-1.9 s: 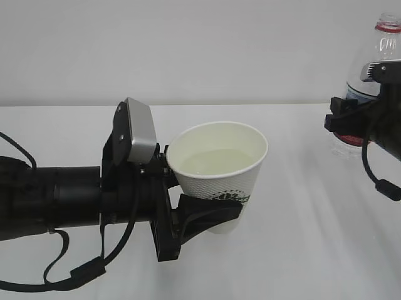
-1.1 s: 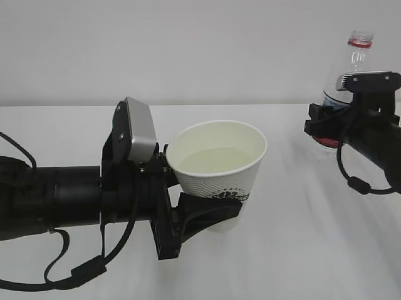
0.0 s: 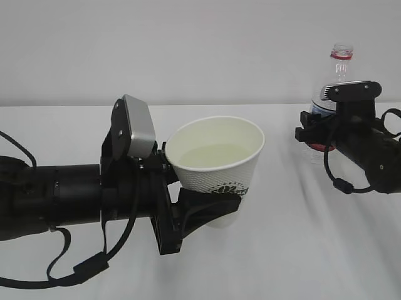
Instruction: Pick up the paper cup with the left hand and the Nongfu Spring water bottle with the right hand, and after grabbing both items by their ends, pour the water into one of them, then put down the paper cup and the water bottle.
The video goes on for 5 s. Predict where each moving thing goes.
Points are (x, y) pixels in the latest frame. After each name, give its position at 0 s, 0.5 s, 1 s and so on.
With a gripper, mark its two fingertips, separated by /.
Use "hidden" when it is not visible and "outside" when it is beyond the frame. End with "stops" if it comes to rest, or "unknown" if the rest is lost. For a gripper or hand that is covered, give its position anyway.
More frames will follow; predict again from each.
robot's right gripper: (304, 120)/(329, 117) (301, 120)/(333, 114) (303, 119)/(337, 114) (303, 112)/(338, 109) (307, 99)/(342, 97) (311, 89)/(348, 87) (317, 82)/(355, 80) (322, 87)/(359, 82) (331, 96)/(361, 91) (346, 97)/(376, 93) (359, 121)/(391, 116)

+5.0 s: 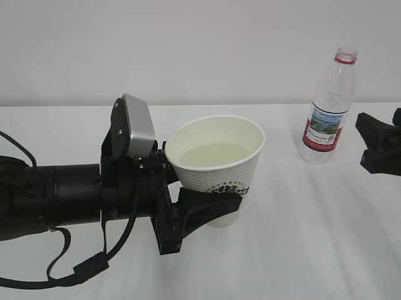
white paper cup: (216, 167) (216, 167) (216, 167) (216, 167) (211, 155) (201, 135) (184, 116) (139, 96) (97, 84) (66, 78) (50, 84)
robot's left gripper: (221, 167)/(236, 196) (221, 167)/(236, 196) (221, 167)/(236, 196) (221, 167)/(236, 196) (216, 157)/(233, 184) (204, 138)/(224, 160) (186, 120)/(209, 137) (141, 101)/(164, 113) (100, 90)/(124, 99) (65, 84)/(90, 90) (28, 82)/(55, 84)
robot's right gripper: (360, 123)/(392, 118) (363, 132)/(394, 125) (353, 137)/(398, 126) (362, 134)/outside (385, 129)/outside (376, 134)/outside (363, 148)/(400, 143) stops

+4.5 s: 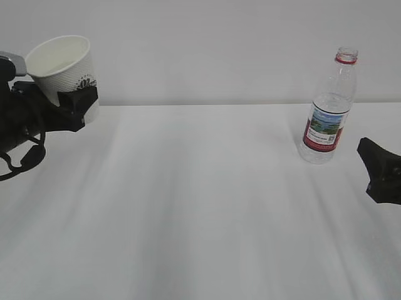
white paper cup: (66, 77) (51, 83) (35, 89) (32, 97) (37, 105) (43, 114) (45, 123) (47, 129) stops
robot's left gripper: (66, 84)/(91, 90) (29, 81)/(56, 83) (21, 94)/(47, 94) (28, 109)/(53, 109) (34, 120)/(57, 120) (40, 123)/(62, 122) (42, 137)/(64, 136) (40, 137)/(67, 136) (41, 141)/(73, 141) (32, 144)/(66, 144) (19, 158)/(54, 158)

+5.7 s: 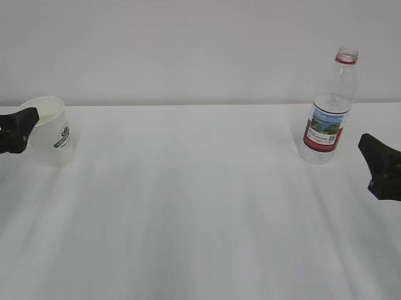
robot's left gripper: outside/(31, 112) outside/(6, 77) outside outside outside stops
robot's right gripper: (365, 143)/outside (384, 111)/outside outside outside outside outside outside outside stops

